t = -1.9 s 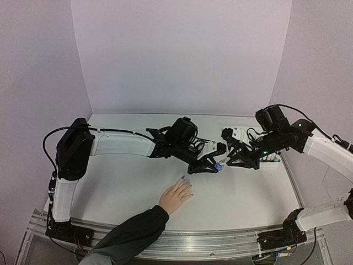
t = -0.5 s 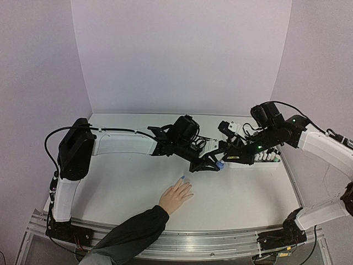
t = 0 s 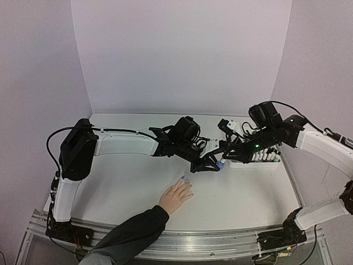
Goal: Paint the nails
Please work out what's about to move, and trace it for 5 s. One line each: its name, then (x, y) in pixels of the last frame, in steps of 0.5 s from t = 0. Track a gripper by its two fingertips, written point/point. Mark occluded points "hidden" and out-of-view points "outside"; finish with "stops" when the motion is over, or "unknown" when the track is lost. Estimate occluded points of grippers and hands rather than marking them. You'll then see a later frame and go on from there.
blue nail polish bottle: (220, 165) (219, 160) (219, 159) (219, 162) (220, 164) (221, 165) (221, 165) (221, 165) (222, 165) (221, 163) (222, 155)
white nail polish brush cap: (224, 158) (223, 154) (222, 153) (222, 155) (223, 156) (224, 157) (225, 157) (225, 157) (225, 158) (225, 156) (226, 148)
robot's left gripper: (218, 166)/(218, 170) (217, 161)/(218, 165) (217, 159)/(218, 163) (217, 162)/(218, 166) (218, 165)/(218, 169) (218, 165)/(219, 169) (219, 166)/(220, 170) (220, 166)/(220, 170) (219, 166)/(219, 170) (219, 164)/(220, 167) (220, 157)/(221, 160)
robot's right gripper: (223, 156)/(225, 154) (223, 152)/(225, 150) (215, 151)/(224, 147) (215, 150)/(229, 141) (224, 160)/(234, 146) (223, 159)/(230, 150) (221, 156)/(225, 151) (223, 156)/(226, 153) (224, 155)/(225, 153) (224, 153)/(226, 151) (224, 144)/(227, 143)

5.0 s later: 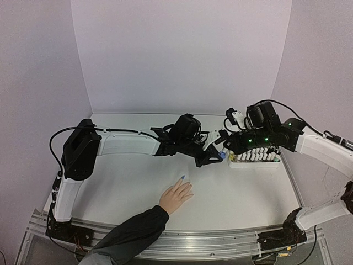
blue nail polish bottle: (222, 155) (223, 152) (223, 157) (224, 163) (224, 168) (224, 169) (225, 167) (226, 163) (223, 153) (221, 147) (223, 147)
white nail polish brush cap: (226, 149) (226, 145) (227, 149) (228, 154) (228, 159) (228, 160) (229, 158) (229, 155) (227, 146) (225, 140) (226, 140)
robot's left gripper: (220, 157)/(221, 160) (222, 153)/(223, 156) (224, 156)/(225, 160) (223, 166)/(223, 170) (223, 169)/(222, 172) (223, 170)/(222, 173) (224, 169)/(223, 173) (224, 164)/(224, 167) (223, 152)/(224, 156) (218, 147)/(220, 150) (222, 146)/(224, 150)
robot's right gripper: (225, 145)/(227, 144) (218, 146)/(231, 142) (226, 154)/(238, 145) (234, 164)/(240, 151) (231, 159)/(233, 150) (228, 156)/(229, 151) (228, 156)/(229, 155) (229, 152)/(230, 150) (227, 141)/(229, 139) (225, 137)/(227, 137) (220, 140)/(229, 137)

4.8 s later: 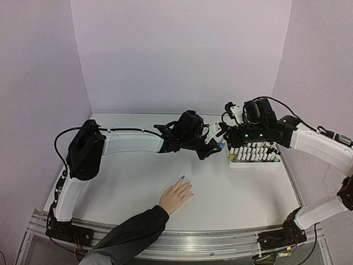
blue nail polish bottle: (221, 145) (225, 149) (227, 158) (227, 164) (226, 166) (226, 161) (225, 152) (222, 147) (223, 146) (226, 155) (226, 163)
white nail polish brush cap: (224, 139) (228, 142) (230, 150) (230, 155) (229, 157) (229, 153) (228, 144) (226, 140) (227, 139) (229, 147) (229, 154)
robot's left gripper: (218, 147)/(220, 150) (224, 148)/(225, 151) (226, 158)/(226, 162) (225, 165)/(225, 169) (225, 167)/(224, 170) (225, 164)/(225, 168) (224, 152)/(225, 156) (218, 147)/(220, 150) (222, 146)/(224, 150) (226, 156)/(226, 160) (224, 165)/(223, 169)
robot's right gripper: (224, 137)/(227, 136) (221, 140)/(233, 134) (231, 150)/(242, 136) (232, 161)/(234, 148) (229, 155)/(230, 151) (229, 151)/(229, 149) (228, 138)/(229, 137) (225, 135)/(227, 134) (218, 140)/(230, 136) (225, 148)/(237, 136) (233, 164)/(236, 149)

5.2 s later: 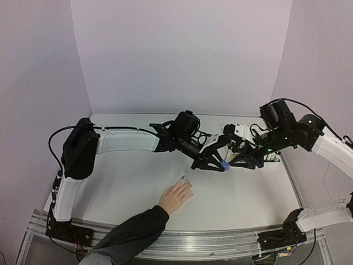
blue nail polish bottle: (225, 166) (226, 165) (225, 162) (224, 150) (219, 140) (220, 143) (223, 157) (223, 165) (222, 167) (224, 161) (220, 145)
white nail polish brush cap: (228, 157) (228, 156) (228, 154) (227, 143) (223, 133) (224, 136) (227, 148) (226, 156) (226, 158) (227, 153) (223, 138)
robot's left gripper: (224, 165)/(223, 169) (224, 165)/(223, 169) (225, 162)/(224, 166) (222, 149)/(223, 153) (216, 140)/(218, 144) (219, 142)/(220, 146) (223, 157)/(223, 161) (222, 165)/(221, 169) (222, 167)/(221, 171) (223, 162)/(223, 166) (219, 146)/(220, 149)
robot's right gripper: (230, 164)/(232, 151) (227, 156)/(227, 152) (226, 151)/(227, 149) (225, 138)/(227, 137) (220, 129)/(222, 128) (215, 135)/(234, 127) (233, 154)/(243, 134) (228, 161)/(232, 147) (225, 156)/(226, 151) (226, 151)/(227, 149) (223, 134)/(224, 132)

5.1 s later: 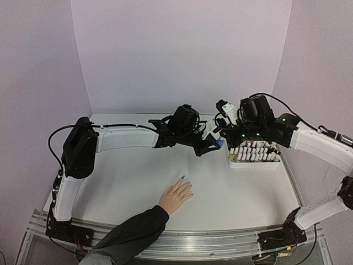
blue nail polish bottle: (220, 143) (222, 142) (227, 146) (226, 157) (225, 163) (224, 162) (223, 161) (222, 155) (223, 150) (223, 146) (223, 144)
white nail polish brush cap: (223, 136) (225, 135) (229, 139) (229, 149) (228, 155) (228, 153) (227, 153) (226, 147) (226, 141) (226, 138) (225, 136)
robot's left gripper: (218, 145)/(219, 148) (220, 140)/(222, 143) (225, 147)/(226, 151) (224, 163)/(224, 167) (224, 164)/(223, 168) (224, 162)/(223, 166) (222, 162)/(222, 165) (221, 156)/(221, 160) (222, 150)/(222, 154) (221, 147)/(222, 150) (220, 145)/(221, 149)
robot's right gripper: (222, 133)/(223, 131) (217, 134)/(230, 127) (223, 149)/(237, 132) (233, 161)/(239, 143) (224, 152)/(227, 143) (226, 148)/(227, 146) (224, 147)/(225, 145) (224, 141)/(226, 139) (224, 132)/(226, 131) (224, 129)/(226, 128) (223, 129)/(225, 128)

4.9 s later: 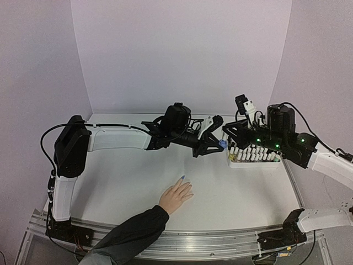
blue nail polish bottle: (223, 144) (221, 143) (219, 138) (217, 135) (217, 135) (219, 143) (219, 153) (218, 160) (220, 160) (221, 159) (220, 153)
white nail polish brush cap: (226, 136) (225, 135) (223, 131) (220, 128) (221, 129) (222, 135) (222, 145) (222, 151) (223, 151) (224, 151) (223, 145)
robot's left gripper: (221, 145)/(222, 148) (219, 144)/(220, 147) (216, 139)/(218, 143) (214, 135)/(216, 139) (214, 137)/(216, 140) (216, 144)/(218, 148) (218, 151)/(218, 155) (217, 160)/(216, 164) (218, 160)/(218, 164) (219, 160)/(219, 164) (219, 154)/(220, 157)
robot's right gripper: (224, 128)/(226, 127) (223, 128)/(225, 127) (221, 125)/(223, 124) (221, 122)/(223, 122) (219, 124)/(236, 122) (220, 136)/(238, 127) (236, 155)/(246, 139) (228, 152)/(232, 140) (223, 147)/(225, 140) (224, 149)/(224, 147) (222, 143)/(223, 141)

